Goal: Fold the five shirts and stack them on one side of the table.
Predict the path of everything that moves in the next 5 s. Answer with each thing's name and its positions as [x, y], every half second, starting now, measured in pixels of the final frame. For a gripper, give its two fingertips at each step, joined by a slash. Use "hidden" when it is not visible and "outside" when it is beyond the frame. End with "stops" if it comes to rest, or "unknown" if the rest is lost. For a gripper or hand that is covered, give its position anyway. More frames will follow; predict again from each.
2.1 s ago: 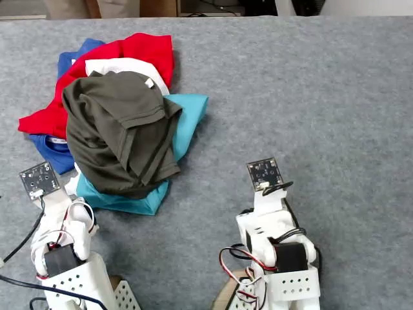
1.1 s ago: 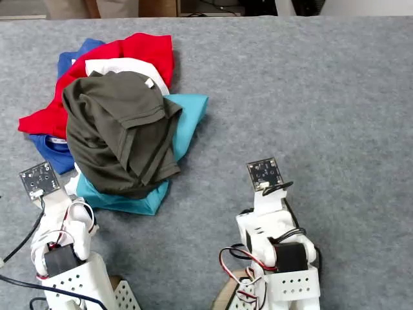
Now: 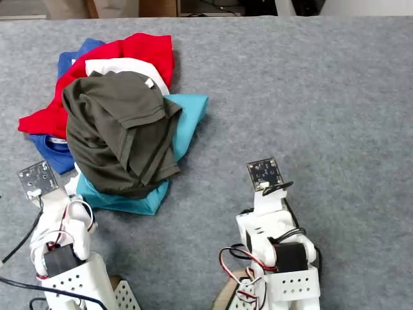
olive green shirt: [120, 134] [120, 134] [120, 134] [120, 134] [120, 134] [115, 132] [117, 132] [118, 130] [115, 130] [118, 126] [202, 115]
left gripper: [59, 193]/[63, 192] [19, 154]/[24, 154] [8, 173]/[11, 171] [0, 191]/[0, 189] [0, 208]/[0, 205] stops
right gripper: [259, 192]/[264, 192] [259, 191]/[263, 190] [226, 144]/[231, 142] [187, 106]/[195, 101] [123, 100]/[143, 87] [121, 115]/[132, 108] [125, 80]/[131, 77] [143, 81]/[150, 78] [124, 122]/[132, 117] [142, 73]/[148, 71] [281, 17]/[288, 16]

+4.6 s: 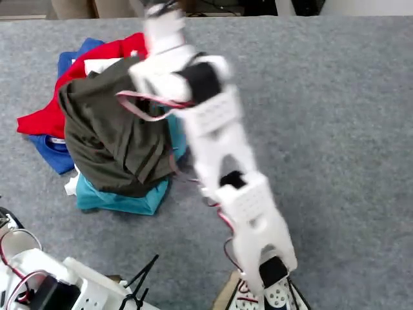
olive green shirt: [119, 125] [223, 113] [240, 126] [258, 140] [276, 153] [275, 153] [274, 152] [273, 152] stops
turquoise shirt: [137, 154] [137, 154] [138, 153] [139, 153] [139, 152] [112, 149] [84, 146] [43, 157] [6, 169] [5, 170] [2, 169]
white shirt: [120, 118] [120, 118] [120, 118] [120, 118] [120, 118] [87, 115] [55, 112] hidden hidden hidden hidden
red shirt: [103, 89] [103, 89] [103, 89] [103, 89] [103, 89] [84, 86] [65, 82] [31, 87] [0, 92] stops
royal blue shirt: [77, 108] [77, 108] [77, 108] [77, 108] [77, 108] [60, 109] [43, 110] hidden hidden hidden hidden
left gripper: [0, 209]/[0, 206] [0, 209]/[0, 206] [30, 177]/[46, 173] [59, 144]/[91, 141] [89, 111]/[137, 108] [61, 112]/[90, 110] [33, 113]/[43, 112] outside outside outside outside
right gripper: [146, 63]/[152, 61] [315, 5]/[321, 5] [311, 37]/[317, 38] [306, 70]/[313, 70] [302, 102]/[308, 103] [300, 103]/[307, 104] [298, 104]/[305, 105] [294, 104]/[300, 105] [290, 102]/[296, 103] [290, 96]/[297, 97] [290, 94]/[297, 94]

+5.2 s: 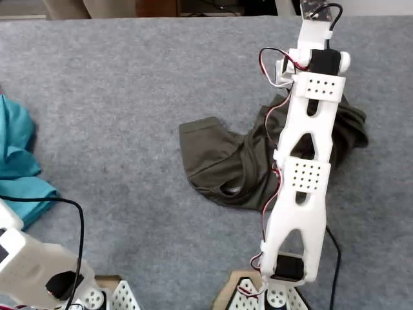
olive green shirt: [271, 150] [271, 150] [262, 151] [254, 151] [245, 152] [245, 149] [261, 156] [298, 164] stops
red shirt: [0, 94] [0, 103] [0, 103] [0, 103] [0, 103] [0, 103] [0, 103] [0, 103] [0, 103] [0, 103] hidden
left gripper: outside outside outside outside outside [16, 143]/[73, 141] [136, 130]/[185, 127] [181, 146]/[208, 152] [178, 125]/[186, 126] [128, 110]/[135, 112] [28, 121]/[35, 122]
right gripper: [290, 94]/[297, 94] [290, 94]/[297, 94] [263, 93]/[270, 92] [237, 92]/[244, 90] [210, 90]/[217, 87] [232, 70]/[239, 67] [363, 126]/[369, 128] [412, 155]/[412, 158] [412, 154]/[412, 161] [362, 147]/[369, 151] [235, 135]/[258, 125]

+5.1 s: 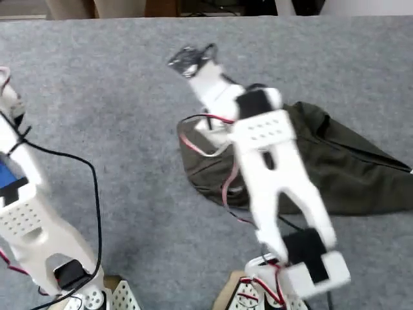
olive green shirt: [296, 165] [296, 165] [296, 165] [243, 159] [191, 152] [139, 145] [136, 131] [197, 136] [211, 150] [210, 152] [209, 148]
left gripper: [8, 123]/[15, 124] [0, 154]/[2, 154] [0, 156]/[5, 156] outside outside outside outside outside [77, 126]/[96, 127] [150, 101]/[175, 100] [161, 101]/[176, 99]
right gripper: [210, 132]/[236, 119] [183, 142]/[205, 128] [180, 139]/[188, 133] [138, 104]/[146, 99] [97, 69]/[103, 65] [55, 34]/[61, 30] [114, 16]/[120, 12] [256, 49]/[262, 46] [318, 110]/[324, 111] [304, 121]/[310, 121] [304, 115]/[311, 115]

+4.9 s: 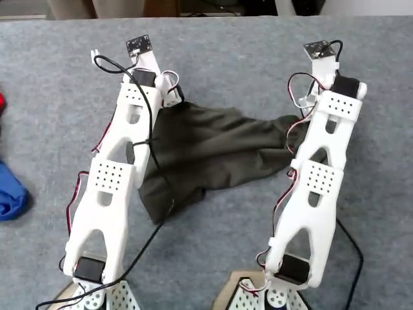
olive green shirt: [210, 152] [206, 134] [201, 117] [198, 107] [205, 123] [214, 176] [225, 185] [223, 205] [230, 262] [240, 198] [197, 139]
left gripper: [165, 105]/[181, 103] [144, 83]/[156, 81] [123, 61]/[132, 60] [91, 41]/[98, 40] [18, 32]/[24, 30] [27, 95]/[34, 94] [39, 131]/[45, 131] [29, 142]/[36, 142] [4, 187]/[12, 185] [5, 147]/[12, 146] [27, 68]/[34, 67]
right gripper: [304, 121]/[310, 121] [306, 91]/[312, 91] [307, 61]/[314, 61] [320, 41]/[327, 40] [375, 61]/[384, 61] [388, 81]/[402, 79] [381, 102]/[399, 96] [388, 133]/[403, 130] outside [396, 106]/[397, 105] [312, 4]/[319, 1]

